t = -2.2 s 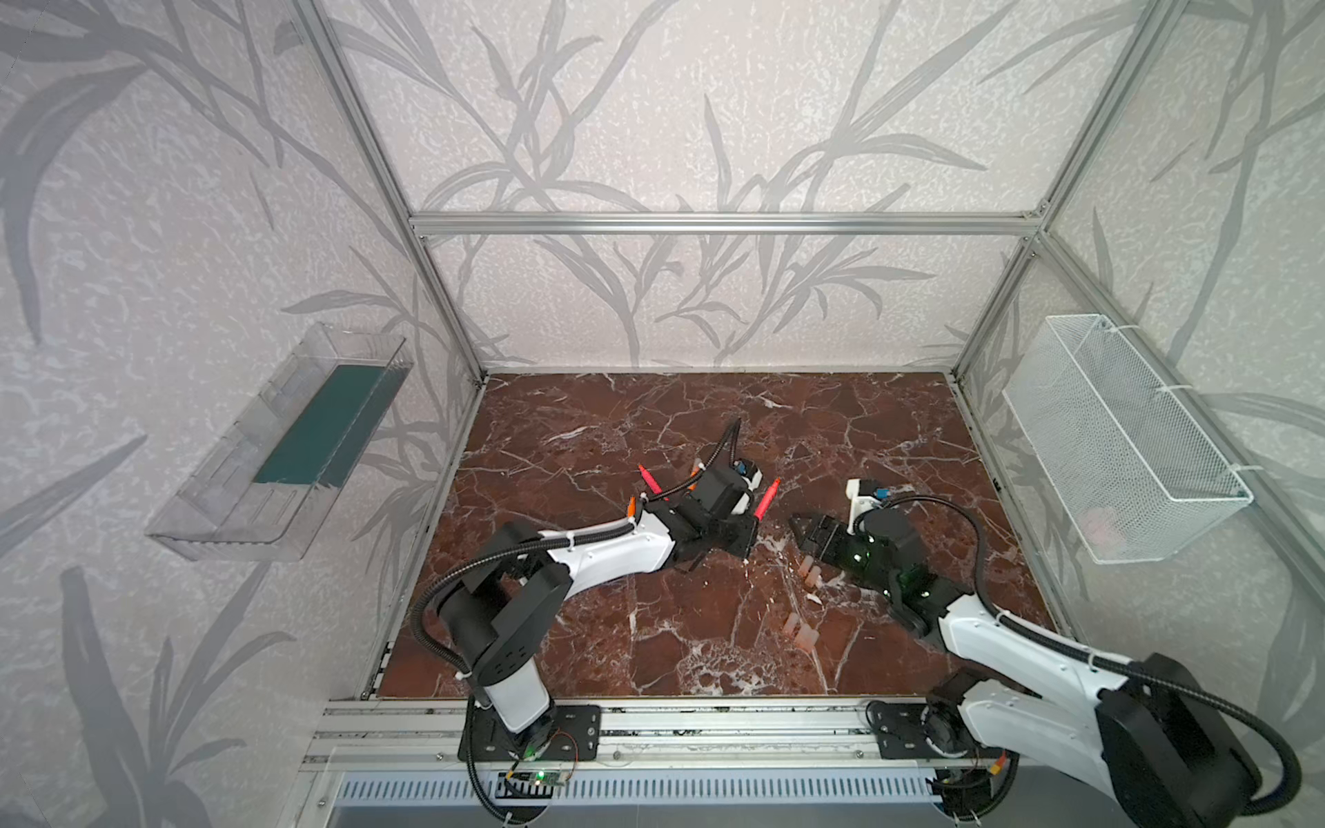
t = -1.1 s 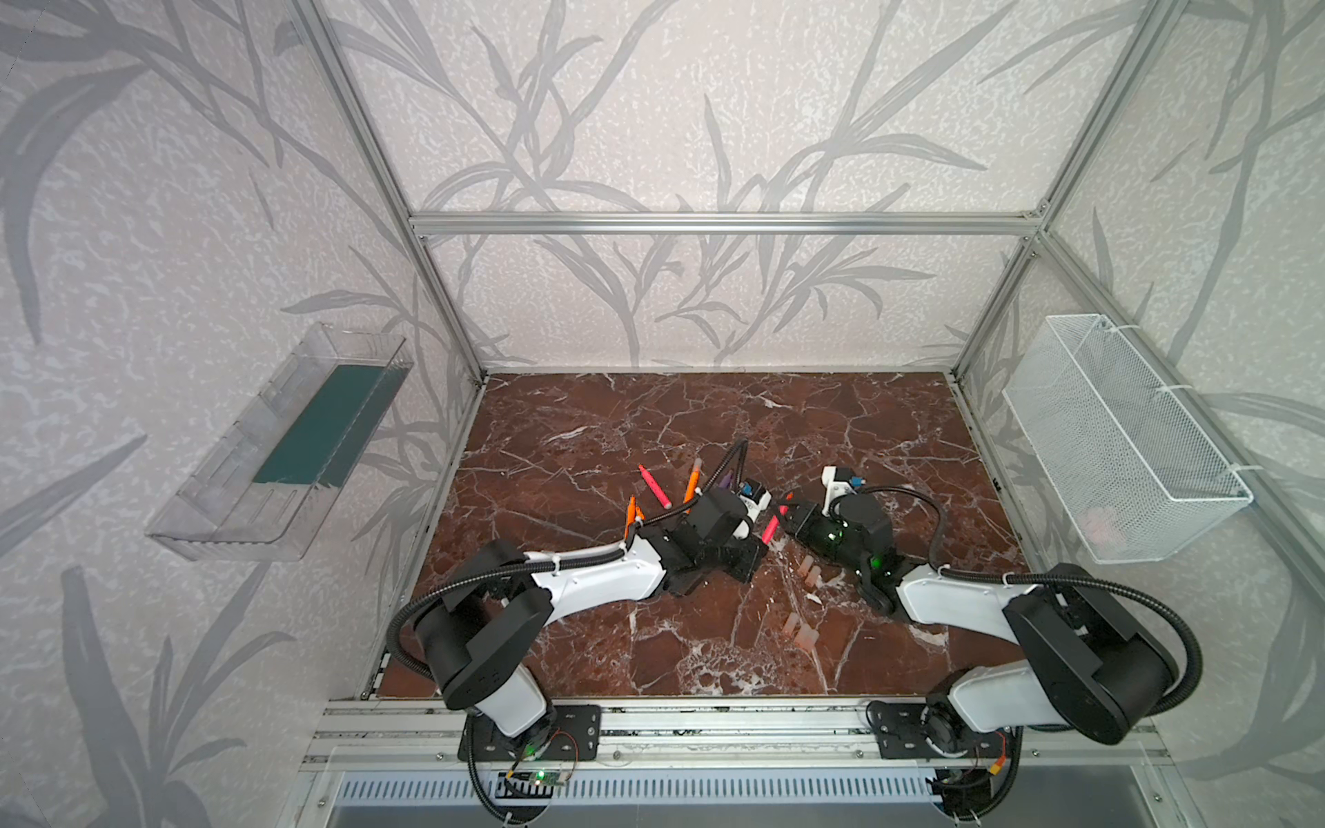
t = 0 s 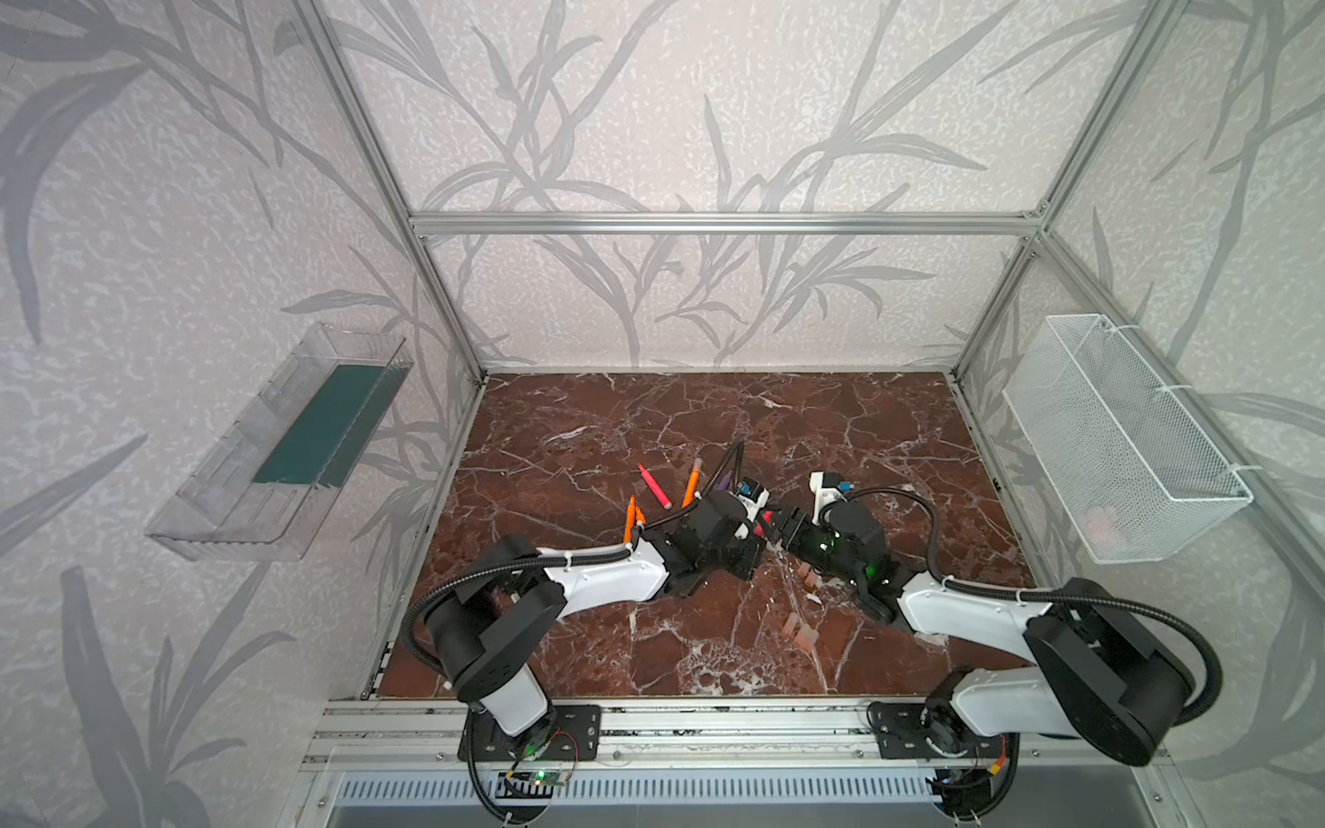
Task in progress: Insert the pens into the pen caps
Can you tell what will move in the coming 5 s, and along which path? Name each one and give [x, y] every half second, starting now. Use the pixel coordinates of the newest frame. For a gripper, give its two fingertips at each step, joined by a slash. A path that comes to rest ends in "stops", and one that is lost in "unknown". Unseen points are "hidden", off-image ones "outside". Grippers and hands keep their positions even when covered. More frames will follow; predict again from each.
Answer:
pink highlighter pen: [760, 528] [737, 530] [731, 530] [733, 522] [734, 520] [734, 520] [732, 520] [733, 521] [737, 525] stops
robot's left gripper: [759, 539]/[764, 542] [732, 549]/[737, 551] [732, 547]/[737, 549] [736, 536]/[741, 539] [738, 532]/[743, 534] [739, 532]/[744, 534] [736, 531]/[741, 534] [732, 533]/[737, 536] [737, 537]/[741, 540] [747, 544]/[751, 547] [751, 545]/[755, 549]
robot's right gripper: [755, 509]/[772, 520] [801, 543]/[825, 550] [819, 578]/[843, 582] [820, 579]/[839, 582] [809, 571]/[825, 574] [813, 574]/[826, 576] [818, 573]/[824, 574] [820, 570]/[825, 571] [823, 535]/[829, 536] [802, 509]/[806, 510] [778, 499]/[782, 499]

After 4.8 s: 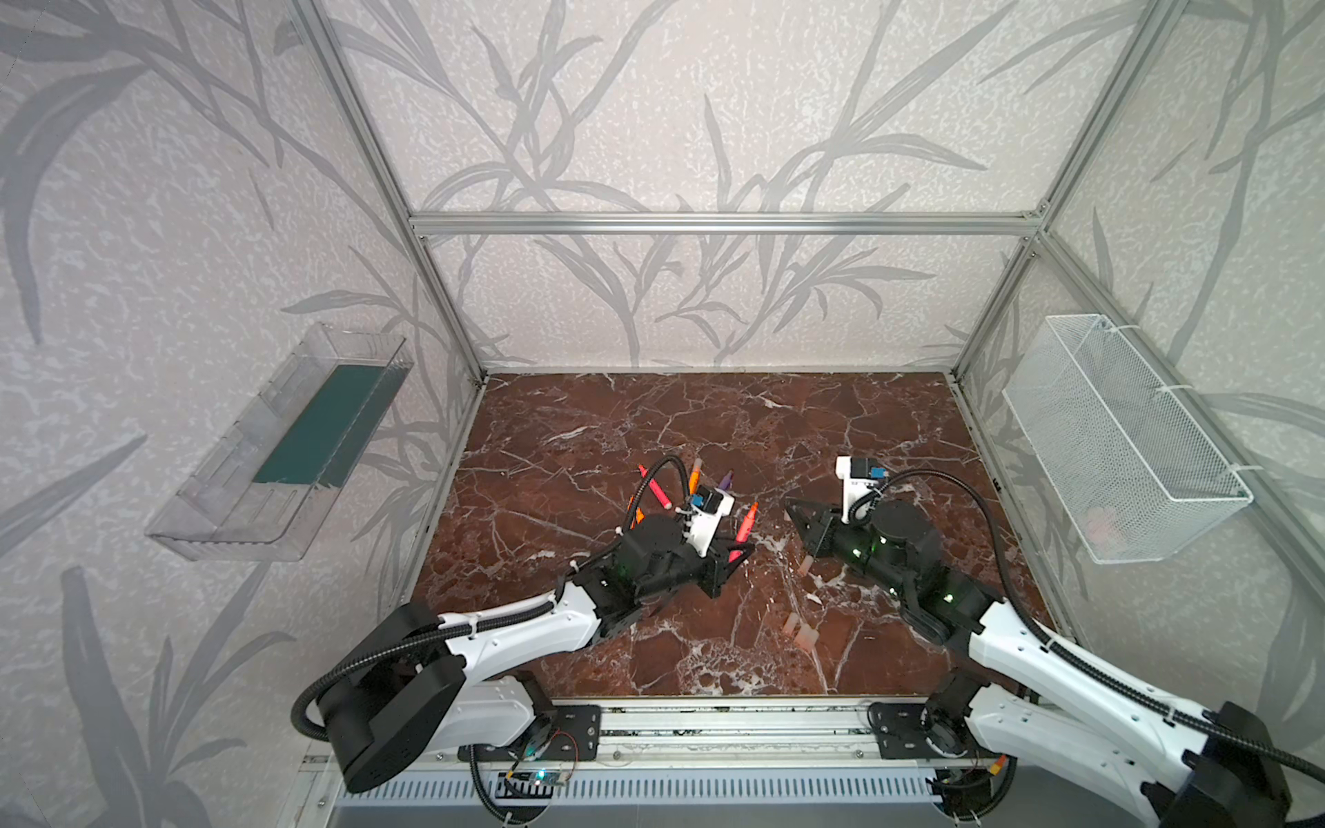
robot's right gripper: [785, 502]/[789, 502] [771, 498]/[775, 498] [762, 483]/[765, 483] [756, 485]/[760, 485] [752, 488]/[756, 488] [751, 499]/[755, 498] [749, 502]/[753, 501] [748, 515]/[756, 513] [752, 512]/[769, 508] [740, 498]/[760, 496] [742, 498]/[747, 497]

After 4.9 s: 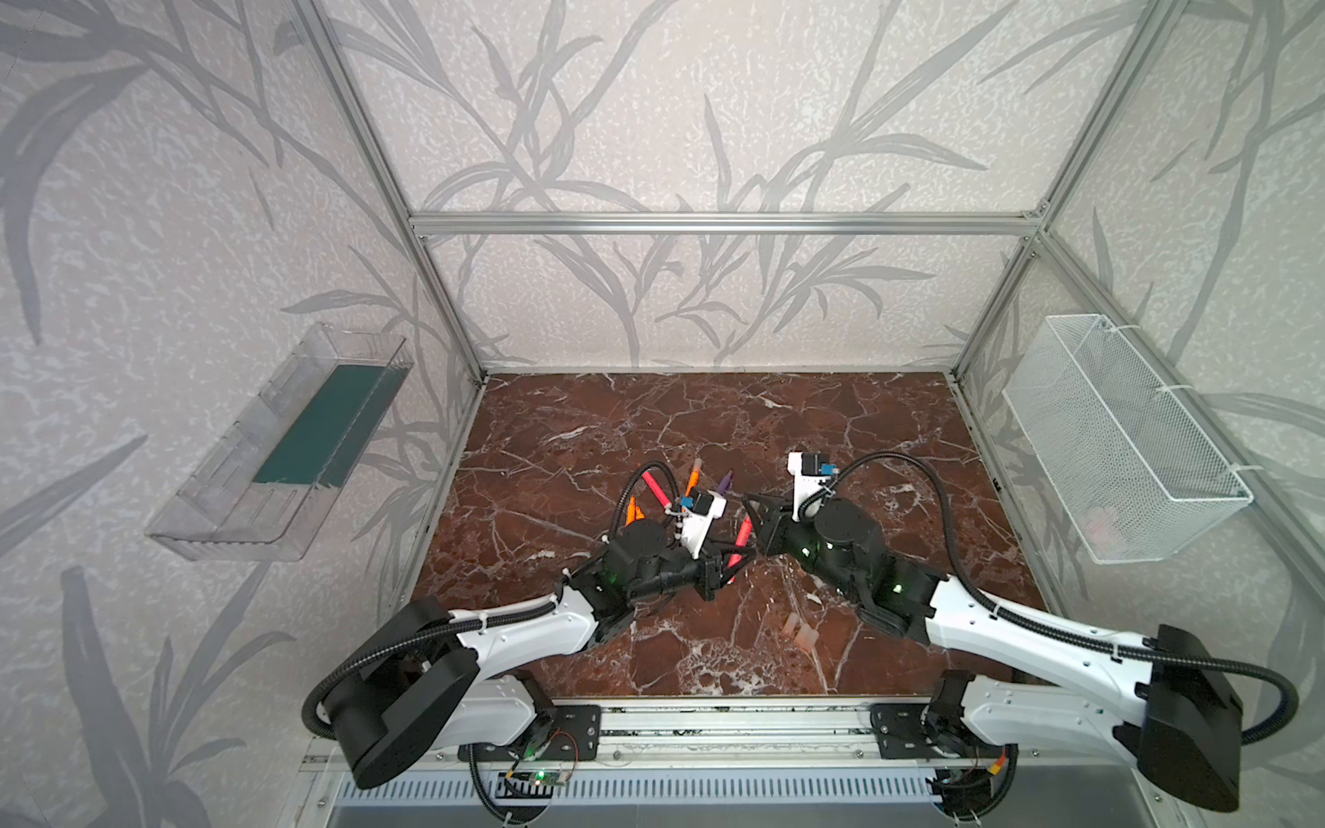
pink highlighter pen: [739, 542] [739, 544] [733, 553] [733, 559] [728, 562] [714, 527] [711, 499] [735, 520] [731, 530] [727, 544] hidden
translucent pink pen cap: hidden hidden hidden hidden hidden hidden [720, 473] [745, 501] hidden hidden hidden
robot's left gripper: [752, 550]/[755, 554] [747, 547]/[751, 551] [744, 552]/[747, 556] [741, 561]/[744, 565] [733, 564]/[736, 568] [735, 567]/[737, 572] [711, 507]/[715, 509] [733, 534]/[738, 536] [725, 540]/[732, 544] [679, 506]/[719, 520] [592, 492]/[642, 487]
robot's right gripper: [742, 497]/[748, 497] [742, 503]/[746, 502] [741, 511]/[746, 510] [741, 523]/[746, 522] [736, 530]/[741, 530] [742, 535]/[746, 534] [760, 553]/[799, 542] [808, 510]/[856, 518] [783, 467]/[833, 482] [726, 448]/[775, 457] [685, 430]/[733, 436]

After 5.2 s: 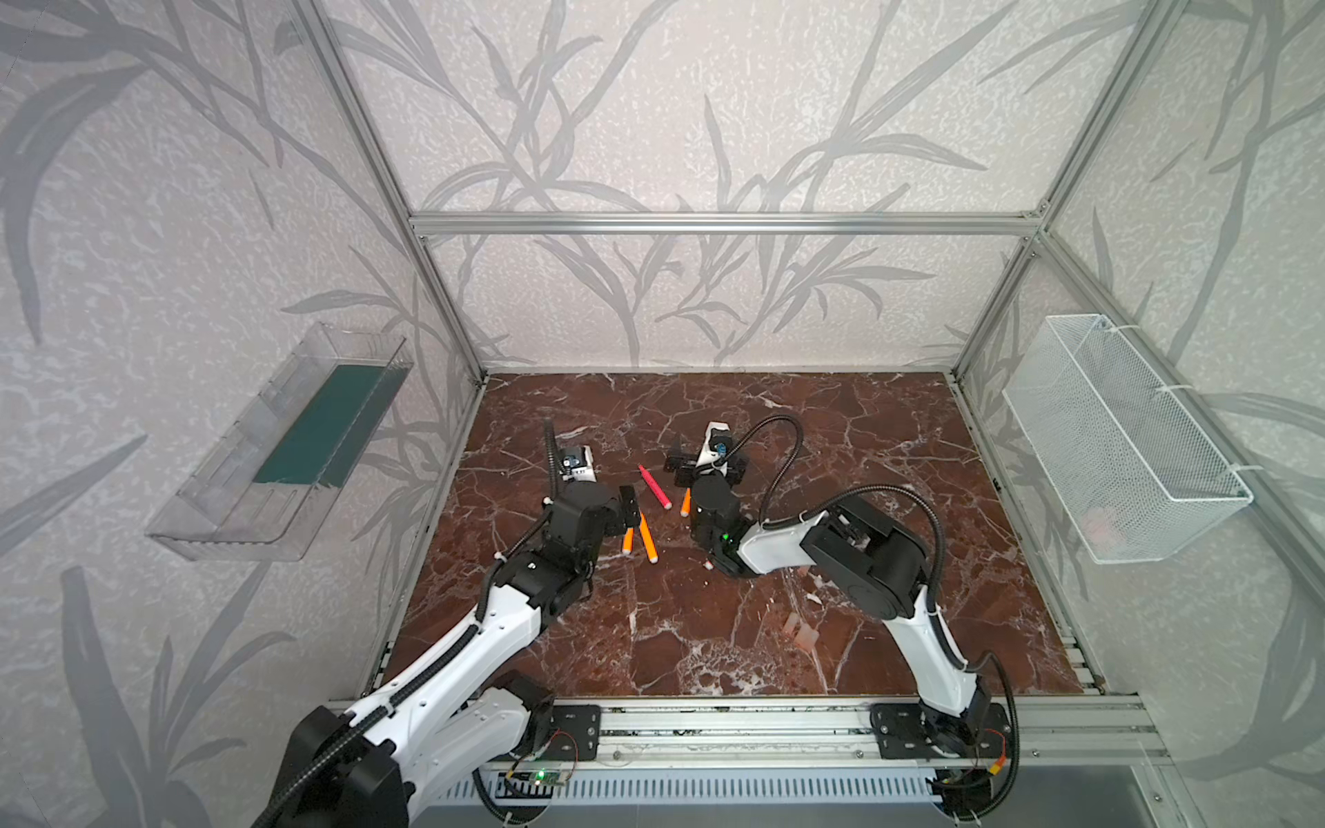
robot's left gripper: [578, 490]/[629, 482] [569, 490]/[620, 481] [566, 495]/[618, 485] [563, 495]/[614, 485] [562, 498]/[613, 487] [571, 508]/[613, 499] [619, 518]/[652, 518] [675, 538]/[700, 543] [660, 526]/[685, 529] [661, 506]/[687, 509] [658, 514]/[683, 516]
robot's right gripper: [680, 428]/[728, 434] [663, 433]/[713, 434] [654, 424]/[705, 425] [646, 427]/[697, 425] [661, 455]/[712, 449] [661, 461]/[715, 451] [772, 483]/[809, 487] [809, 529]/[841, 534] [775, 522]/[806, 527] [757, 524]/[786, 530] [797, 515]/[828, 526]

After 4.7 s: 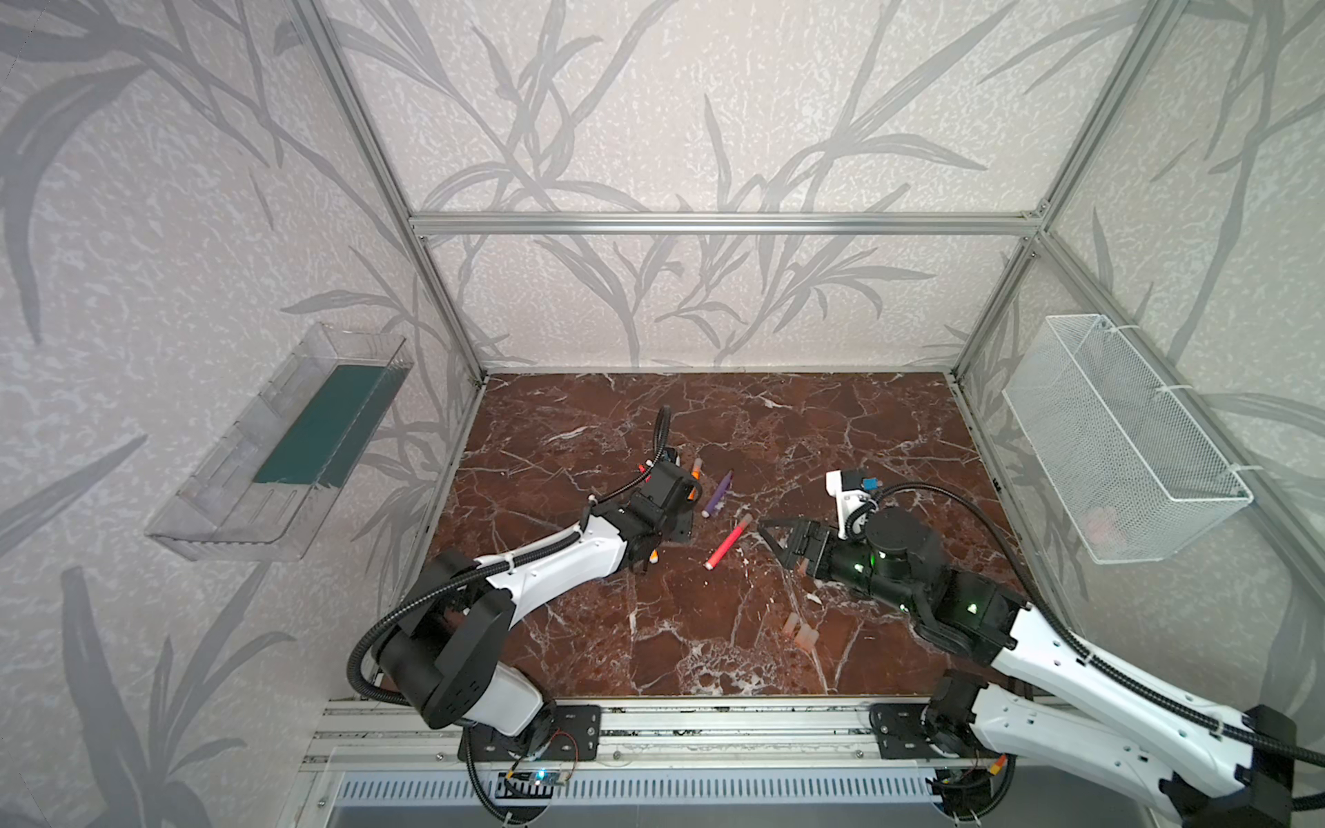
robot's left gripper: [661, 507]/[686, 510] [657, 515]/[683, 517] [658, 513]/[683, 515] [673, 509]/[694, 511] [678, 506]/[698, 507] [662, 503]/[683, 501] [651, 503]/[675, 499] [655, 499]/[672, 496] [661, 496]/[666, 495] [645, 470]/[650, 469] [598, 467]/[603, 465]
robot's right gripper: [761, 524]/[793, 532] [821, 517]/[852, 532] [868, 529]/[900, 544] [830, 538]/[875, 545] [817, 536]/[862, 540] [813, 537]/[859, 540] [818, 524]/[863, 533] [808, 506]/[854, 520] [779, 487]/[823, 508] [710, 440]/[753, 458] [662, 427]/[709, 442]

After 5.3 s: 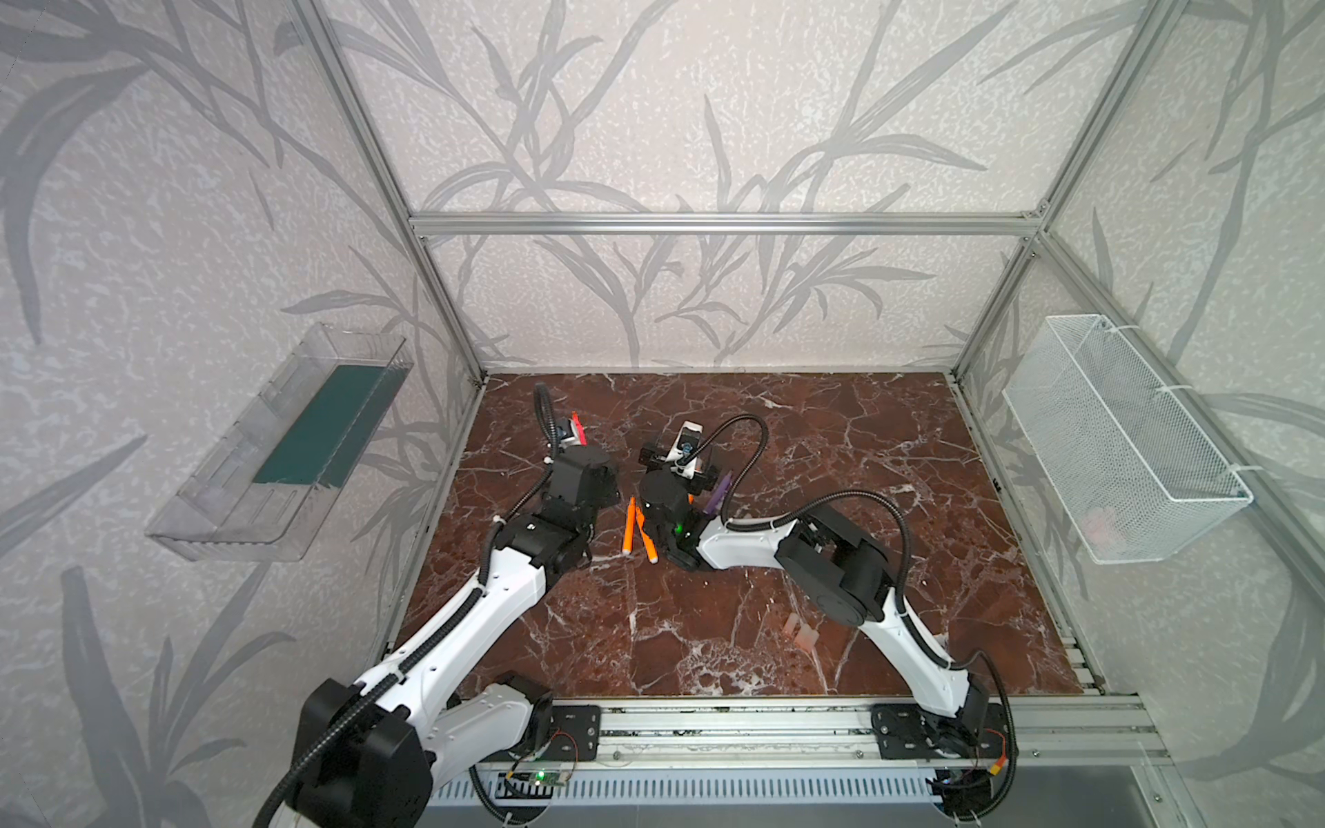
pink highlighter pen: [582, 443] [607, 457] [643, 469] [644, 473] [647, 471] [664, 473] [669, 478] [641, 475] [613, 472] [588, 472] [584, 474]
robot's left gripper: [587, 466]/[592, 465] [601, 477]/[606, 476] [643, 488]/[648, 489] [658, 497]/[662, 498] [635, 494]/[639, 495] [664, 497]/[668, 498] [674, 503]/[677, 504] [677, 501]/[682, 503] [651, 494]/[655, 494] [593, 490]/[598, 489] [590, 492]/[596, 491]
robot's right gripper: [664, 424]/[711, 439] [703, 435]/[754, 450] [766, 461]/[813, 479] [768, 488]/[804, 498] [708, 477]/[744, 485] [674, 471]/[701, 476] [667, 468]/[672, 469] [664, 476]/[668, 476] [650, 453]/[686, 459] [657, 428]/[700, 436] [649, 428]/[697, 434]

